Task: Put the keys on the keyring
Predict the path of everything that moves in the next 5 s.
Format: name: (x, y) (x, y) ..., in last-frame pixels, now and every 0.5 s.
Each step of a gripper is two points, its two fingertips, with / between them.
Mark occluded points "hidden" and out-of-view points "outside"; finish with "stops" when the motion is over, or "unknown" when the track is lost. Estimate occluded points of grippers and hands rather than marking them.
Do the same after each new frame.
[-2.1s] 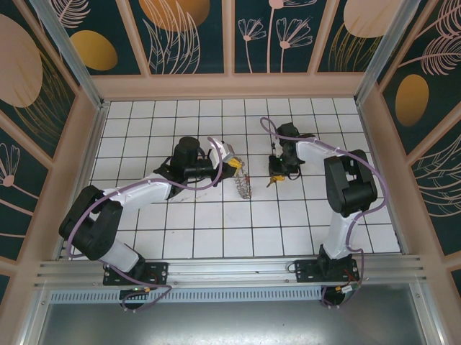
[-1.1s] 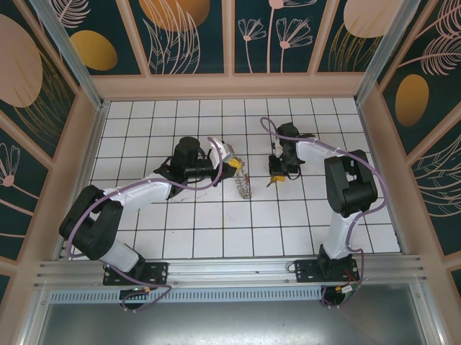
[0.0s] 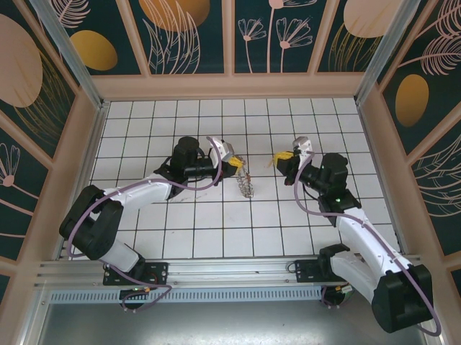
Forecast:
key with yellow tag: (273, 161) (266, 166) (259, 171) (254, 172) (250, 172) (245, 172) (243, 172) stops
key with red tag: (247, 175) (247, 179) (247, 182) stops
robot's right gripper: (275, 155)/(275, 155) (271, 156)/(271, 156) (261, 164)/(261, 164) (251, 171)/(251, 171) (247, 170)/(247, 170) (244, 170)/(245, 170) (244, 169)/(244, 169) stops

